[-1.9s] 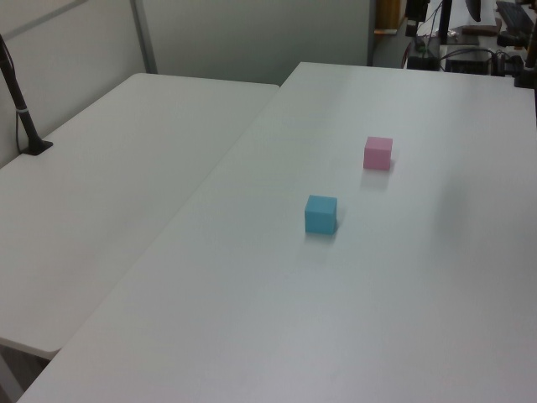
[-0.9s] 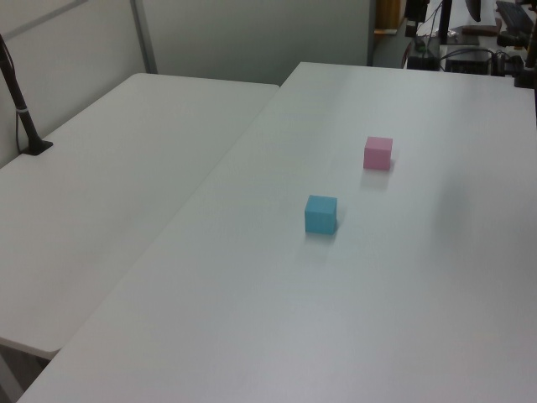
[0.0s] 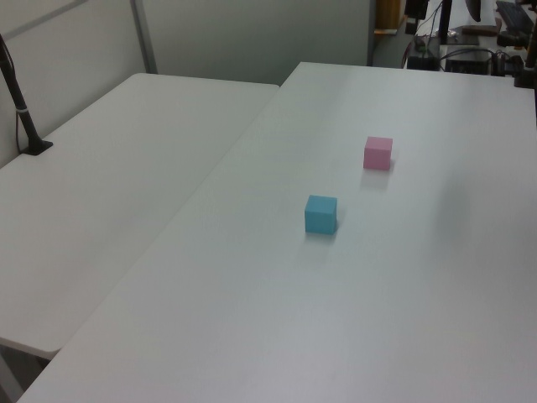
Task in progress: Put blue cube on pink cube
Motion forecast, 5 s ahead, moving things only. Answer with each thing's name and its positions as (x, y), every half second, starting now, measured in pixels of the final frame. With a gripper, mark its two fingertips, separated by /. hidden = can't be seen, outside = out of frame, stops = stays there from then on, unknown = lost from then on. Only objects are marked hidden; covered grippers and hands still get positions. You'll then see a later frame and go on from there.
blue cube: (321, 214) (321, 214) (321, 214) (321, 214) (321, 214) (321, 214) (321, 214) (321, 214) (321, 214) (320, 214) (318, 203)
gripper: (421, 20)/(411, 34) (421, 16)/(411, 30) (421, 16)/(411, 30) (424, 18)/(414, 32) (414, 33)/(404, 47) (367, 94)/(355, 108) (334, 154)/(323, 172) (330, 178)/(319, 197) (332, 190)/(322, 211) (330, 205)/(320, 224) (324, 196)/(312, 210)

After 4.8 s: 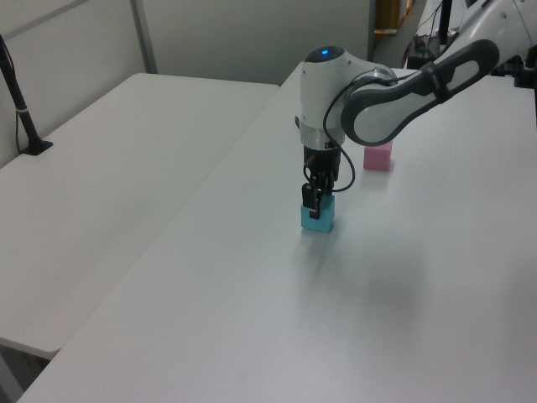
blue cube: (318, 212) (319, 189) (342, 120) (367, 90) (380, 92) (384, 110) (384, 122) (382, 129) stops
gripper: (326, 203)/(315, 218) (328, 180)/(316, 193) (348, 115)/(338, 126) (378, 72)/(370, 83) (393, 83)/(385, 92) (389, 106)/(382, 116) (391, 115)/(384, 126) (388, 120)/(381, 132) (390, 114)/(380, 131) (412, 54)/(400, 69) (442, 8)/(430, 17)

